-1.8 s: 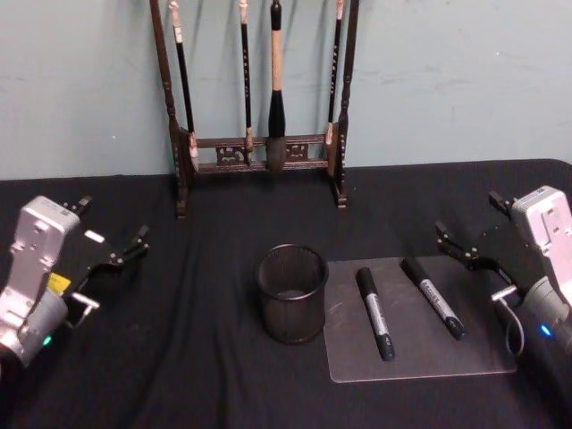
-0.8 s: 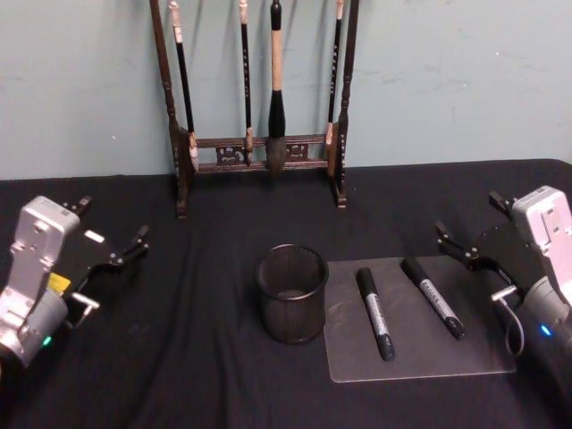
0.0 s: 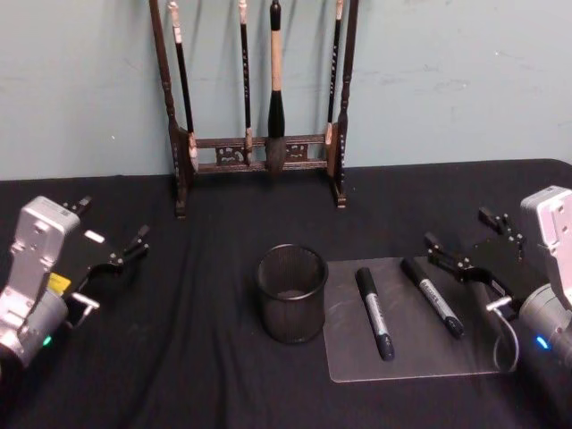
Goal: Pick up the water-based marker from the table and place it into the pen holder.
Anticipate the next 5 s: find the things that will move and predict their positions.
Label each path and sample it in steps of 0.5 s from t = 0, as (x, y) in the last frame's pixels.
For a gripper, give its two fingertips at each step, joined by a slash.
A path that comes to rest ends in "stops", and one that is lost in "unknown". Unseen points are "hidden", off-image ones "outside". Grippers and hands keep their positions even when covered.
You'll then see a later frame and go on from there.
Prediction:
black marker with white label: (433, 298) (433, 298) (433, 298) (433, 298) (433, 298) (433, 298) (433, 298) (432, 295) (430, 290) (426, 281) (423, 264)
robot's right gripper: (431, 239)/(482, 214) (415, 270)/(462, 243) (410, 284)/(455, 259) (410, 292)/(454, 269) (407, 300)/(451, 277) (406, 301)/(449, 278) (410, 298)/(445, 280) (421, 293)/(436, 285) (424, 291)/(434, 287) (420, 279)/(429, 274) (416, 261)/(425, 256)

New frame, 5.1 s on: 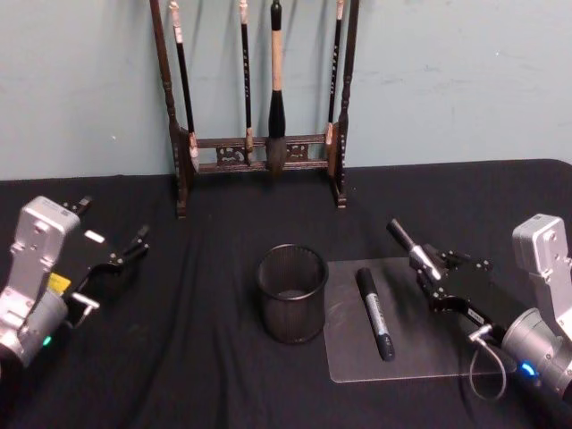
black marker with white label: (424, 259) (414, 247) (396, 236) (373, 226) (342, 219) (314, 217) (290, 219) (273, 220) (269, 225) (287, 272) (288, 297)
robot's right gripper: (417, 258)/(426, 252) (419, 246)/(428, 240) (400, 236)/(409, 229) (364, 225)/(374, 218) (334, 215)/(343, 207) (307, 215)/(316, 207) (281, 218)/(290, 210) (262, 219)/(271, 211) (260, 221)/(269, 213) (253, 226)/(274, 205) (244, 236)/(284, 197)

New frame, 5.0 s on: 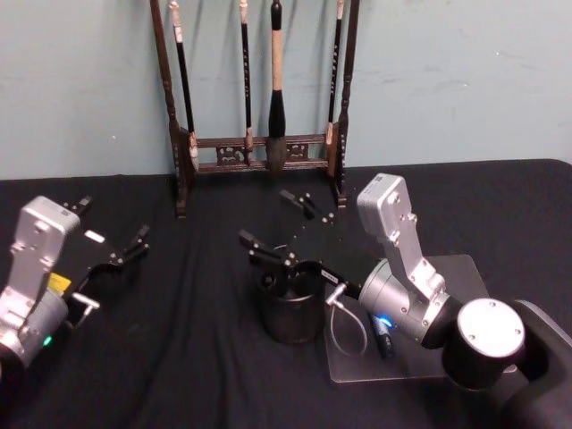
robot's right gripper: (245, 235)/(283, 197) (244, 237)/(285, 196) (263, 235)/(306, 196) (293, 226)/(340, 189) (330, 222)/(382, 193) (356, 249)/(409, 227) (356, 282)/(406, 261) (349, 299)/(396, 279) (348, 306)/(394, 286) (349, 309)/(394, 287) (349, 312)/(394, 289)

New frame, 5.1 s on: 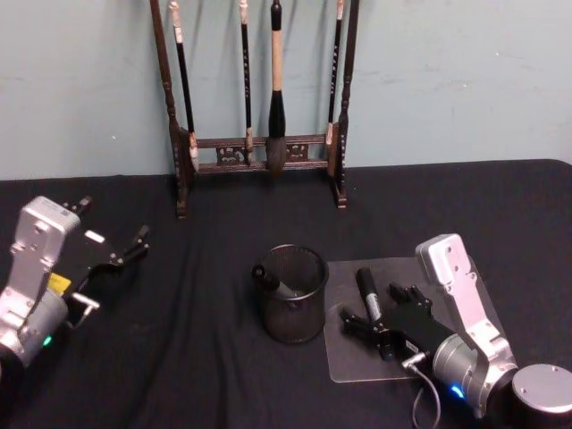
black marker with white label: (375, 314) (375, 312) (374, 310) (373, 306) (371, 293) (369, 279) (366, 264) (361, 242) (351, 223) (325, 217) (299, 214)
robot's right gripper: (349, 313)/(394, 289) (349, 313)/(394, 289) (356, 309)/(386, 293) (367, 304)/(377, 299) (367, 303)/(376, 298) (364, 276)/(373, 272) (360, 260)/(370, 255) (361, 240)/(371, 235) (342, 215)/(352, 209) (314, 209)/(324, 204) (291, 209)/(300, 203)

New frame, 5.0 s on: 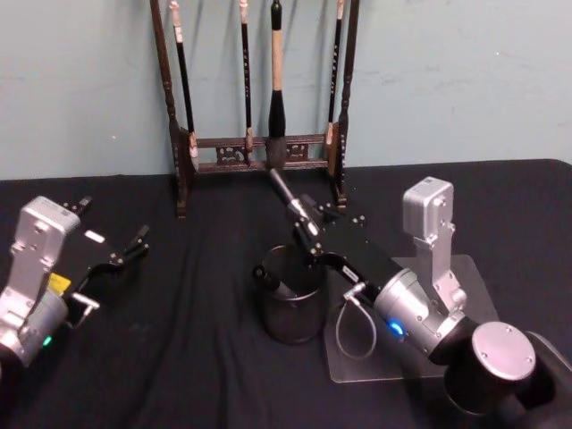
black marker with white label: (300, 214) (283, 216) (275, 219) (279, 242) (285, 273) stops
robot's right gripper: (292, 208)/(302, 203) (272, 211)/(281, 205) (265, 215)/(275, 209) (262, 216)/(278, 206) (251, 223)/(287, 199) (247, 227)/(293, 197) (267, 222)/(313, 194) (295, 213)/(343, 190) (324, 212)/(373, 191) (345, 228)/(393, 208) (350, 243)/(398, 224)

